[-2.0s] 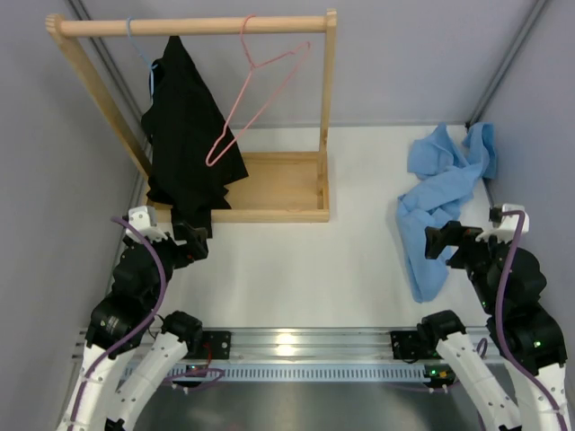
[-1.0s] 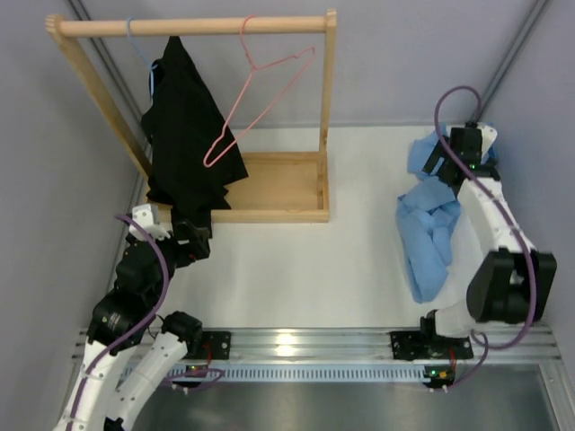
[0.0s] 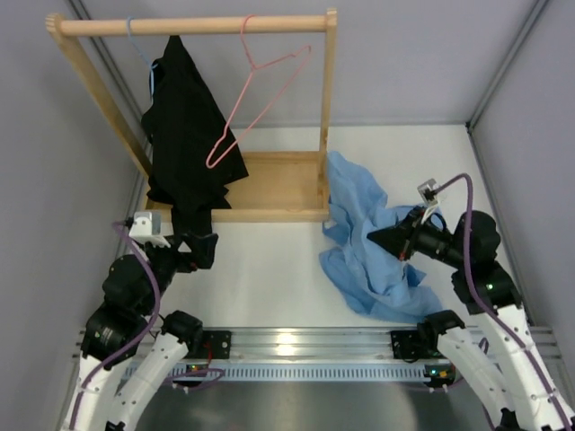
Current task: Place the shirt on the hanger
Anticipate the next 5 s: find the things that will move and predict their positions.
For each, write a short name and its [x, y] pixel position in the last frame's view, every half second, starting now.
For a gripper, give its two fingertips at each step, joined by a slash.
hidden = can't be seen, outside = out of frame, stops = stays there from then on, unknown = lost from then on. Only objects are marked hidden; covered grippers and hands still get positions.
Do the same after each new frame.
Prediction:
light blue shirt: [373, 251] [338, 260] [328, 283] [328, 284] [328, 284] [327, 274] [325, 250] [331, 273] [333, 277] [333, 277] [325, 273]
robot's left gripper: [184, 235]/[215, 234] [201, 232]/[230, 239] [200, 233]/[229, 239] [198, 233]/[228, 238] [195, 232]/[226, 237] [195, 232]/[225, 236] [195, 232]/[225, 236] [181, 233]/[212, 236] stops
robot's right gripper: [368, 233]/[368, 233] [357, 255]/[357, 255] [279, 265]/[290, 254] [355, 232]/[380, 230] [351, 268]/[367, 270] [350, 238]/[351, 238] [331, 175]/[331, 174] [336, 310]/[341, 306] [350, 261]/[374, 255] [341, 291]/[355, 286] [325, 254]/[326, 254]

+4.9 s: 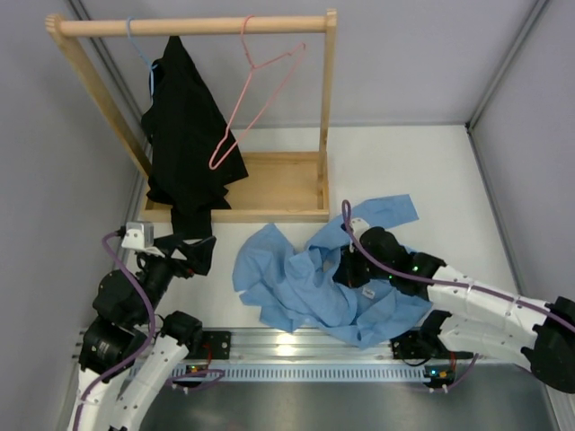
light blue shirt: [332, 277] [303, 262] [307, 273] [313, 281] [314, 281] [314, 281] [309, 273] [306, 266] [308, 265] [309, 265] [313, 265]
robot's left gripper: [182, 233]/[213, 236] [177, 232]/[209, 233] [169, 234]/[201, 233] [169, 234]/[201, 233] [169, 234]/[201, 233] [170, 233]/[202, 233] [191, 224]/[220, 225] [263, 215]/[278, 231] [300, 241]/[326, 258] [292, 239]/[307, 245] [303, 230]/[303, 230]
robot's right gripper: [333, 277]/[334, 277] [280, 258]/[280, 257] [261, 303]/[275, 289] [311, 282]/[327, 269] [335, 305]/[348, 298] [335, 305]/[343, 302] [333, 251]/[334, 250] [363, 220]/[363, 219] [360, 215]/[361, 215] [368, 205]/[369, 205] [357, 223]/[369, 219]

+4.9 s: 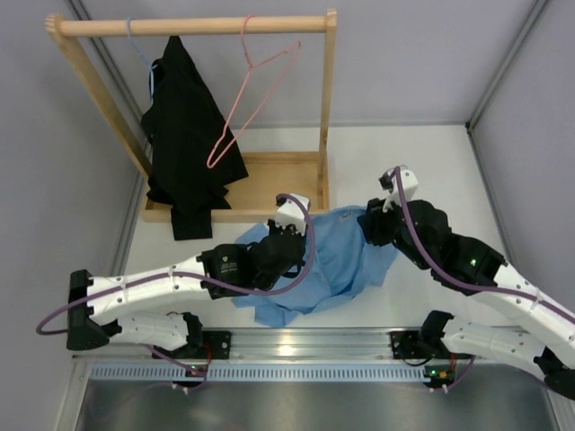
light blue shirt: [313, 265] [314, 263] [315, 248] [331, 265] [343, 280] [342, 282] stops
robot's left gripper: [303, 234]/[303, 234] [298, 223]/[298, 223] [298, 194]/[298, 194] [288, 179]/[288, 179] [326, 220]/[326, 220] [326, 223]/[326, 223] [319, 242]/[319, 242] [303, 254]/[303, 254] [307, 260]/[307, 260] [315, 267]/[315, 267] [319, 273]/[319, 273]
robot's right gripper: [359, 217]/[369, 213] [357, 256]/[370, 251] [369, 226]/[370, 226] [373, 200]/[374, 199] [388, 232]/[396, 232] [369, 221]/[393, 214] [342, 195]/[360, 185] [267, 175]/[293, 166] [223, 136]/[257, 128] [232, 118]/[253, 113] [262, 119]/[267, 118]

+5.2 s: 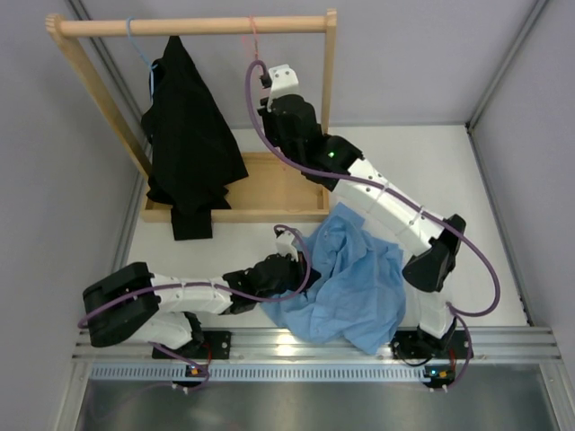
light blue shirt: [343, 285] [343, 285] [343, 285] [343, 285] [342, 284] [339, 282] [333, 277] [332, 275] [327, 275] [323, 268] [320, 259]
pink wire hanger: [260, 83] [263, 83] [267, 81] [274, 74] [292, 98] [334, 184] [370, 248] [367, 262] [342, 254] [343, 253] [348, 248]
robot's left gripper: [320, 274]/[320, 274] [321, 274]/[321, 274] [321, 274]/[321, 274] [321, 274]/[321, 274] [316, 270]/[316, 270] [300, 243]/[300, 243] [295, 222]/[295, 222] [315, 224]/[315, 224] [330, 230]/[330, 230] [345, 243]/[345, 243] [338, 228]/[343, 233]
robot's right gripper: [267, 120]/[271, 119] [275, 124]/[279, 123] [281, 129]/[282, 129] [287, 119]/[288, 119] [311, 146]/[311, 146] [376, 239]/[377, 238] [409, 295]/[410, 294] [396, 302]/[396, 302] [362, 291]/[362, 291] [355, 286]/[355, 285] [354, 277]/[354, 276]

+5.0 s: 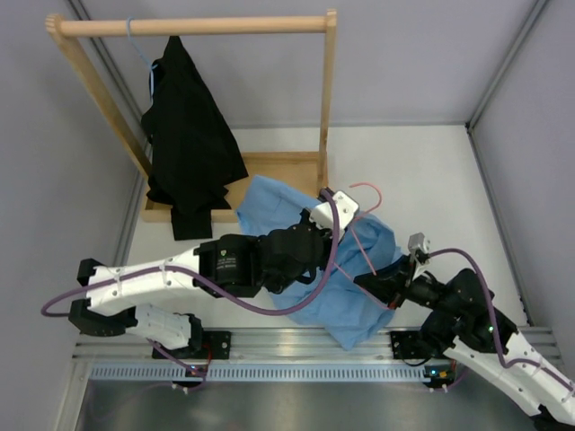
light blue shirt: [320, 260] [322, 251] [322, 260] [319, 270] [316, 274] [315, 276] [313, 278] [312, 280] [306, 263] [304, 256] [304, 258]
pink wire hanger: [347, 249] [358, 240] [350, 246] [342, 259] [338, 267] [336, 271] [333, 263] [329, 255] [320, 222] [317, 209] [319, 213]
robot's left gripper: [336, 228]/[340, 232] [327, 204]/[353, 239] [327, 183]/[333, 221] [332, 221]/[329, 245] [329, 235]/[326, 254] [328, 242]/[325, 258] [326, 256]/[326, 257] [320, 247]/[320, 247] [296, 209]/[296, 210] [299, 204]/[299, 205] [298, 211]/[298, 212]
robot's right gripper: [355, 278]/[355, 277] [357, 269]/[357, 269] [354, 275]/[355, 275] [351, 288]/[351, 287] [350, 294]/[350, 294] [350, 298]/[350, 298] [351, 297]/[351, 297] [355, 297]/[360, 268] [375, 263]/[390, 247] [356, 254]/[367, 244] [356, 239]/[371, 231]

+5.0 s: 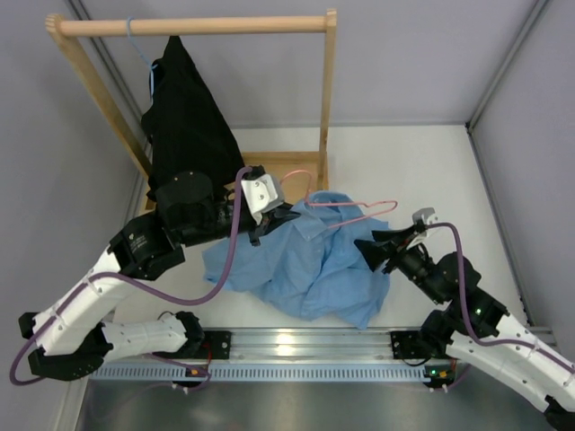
light blue shirt: [305, 258] [305, 257] [310, 261] [312, 255] [313, 253] [318, 248] [323, 250] [341, 274] [351, 279] [356, 265] [381, 247]
pink wire hanger: [319, 214] [315, 214] [305, 226] [299, 228] [305, 214] [319, 204] [328, 206] [350, 261] [364, 271] [386, 242] [413, 218]
robot's left gripper: [298, 211]/[299, 212] [295, 212]/[295, 213] [286, 224]/[286, 225] [276, 226]/[276, 226] [288, 207]/[288, 208] [308, 196]/[309, 197] [317, 201]/[317, 201] [343, 259]/[343, 260] [344, 261]/[343, 265] [250, 188]/[274, 225] [284, 231]/[285, 232]
robot's right gripper: [356, 239]/[368, 231] [367, 229]/[368, 229] [384, 212]/[385, 211] [388, 195]/[389, 195] [339, 231]/[340, 230] [342, 247]/[356, 233] [396, 253]/[412, 231] [349, 244]/[357, 221] [347, 246]/[347, 245] [388, 210]/[389, 208] [415, 182]/[416, 181]

